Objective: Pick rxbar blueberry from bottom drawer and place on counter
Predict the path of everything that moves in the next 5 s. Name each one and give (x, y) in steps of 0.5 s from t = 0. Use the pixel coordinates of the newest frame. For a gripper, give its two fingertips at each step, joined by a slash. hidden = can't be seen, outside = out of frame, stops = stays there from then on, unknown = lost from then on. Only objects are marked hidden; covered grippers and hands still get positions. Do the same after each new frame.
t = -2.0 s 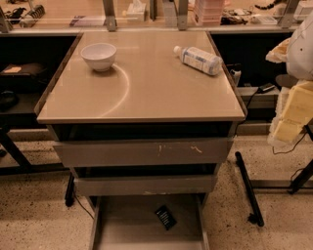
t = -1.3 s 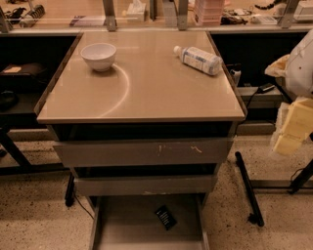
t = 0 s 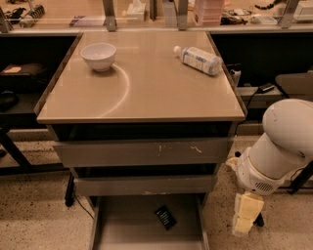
robot gripper: (226, 163)/(237, 234) (217, 174)/(221, 236) (207, 186)/(209, 241) (207, 189)/(208, 243) (205, 190)/(206, 241) (204, 197)/(202, 245) (203, 199)/(200, 247) (193, 206)/(188, 248) (182, 213)/(177, 248) (178, 218)/(171, 248) (177, 220)/(173, 248)

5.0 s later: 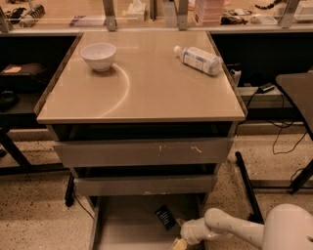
robot gripper: (177, 220)/(173, 248) (178, 220)/(169, 248) (180, 217)/(165, 248) (180, 214)/(162, 247) (178, 210)/(157, 243) (178, 210)/(156, 239) (176, 210)/(156, 235) (173, 211)/(161, 227) (170, 213)/(163, 224) stops

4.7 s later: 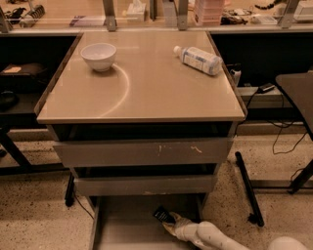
dark blue snack bar: (165, 217) (163, 217) (167, 213) (173, 208) (176, 208) (179, 206) (182, 202) (186, 198) (185, 189) (183, 175) (180, 162)
robot gripper: (170, 213)/(163, 223) (169, 214)/(162, 224) (174, 209)/(167, 220) (179, 204)/(173, 216) (182, 202)/(176, 216) (185, 200)/(179, 215) (189, 196)/(183, 213) (192, 192)/(186, 210) (191, 181)/(186, 201) (187, 167)/(184, 189) (184, 153)/(182, 177)

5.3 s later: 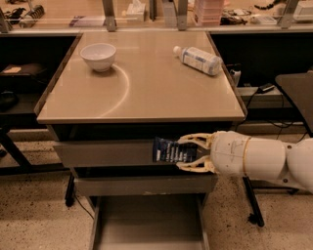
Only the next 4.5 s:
dark blue snack bar: (175, 151) (160, 120) (149, 95) (144, 79) (146, 74) (148, 76) (151, 78) (150, 79) (150, 79) (155, 86)
robot gripper: (179, 141)/(177, 165) (164, 105)/(163, 133) (156, 78)/(155, 107) (150, 63)/(150, 91) (152, 60)/(148, 85) (155, 63)/(149, 85) (159, 65)/(150, 86) (159, 67)/(149, 87) (159, 67)/(149, 87) (162, 63)/(149, 86)

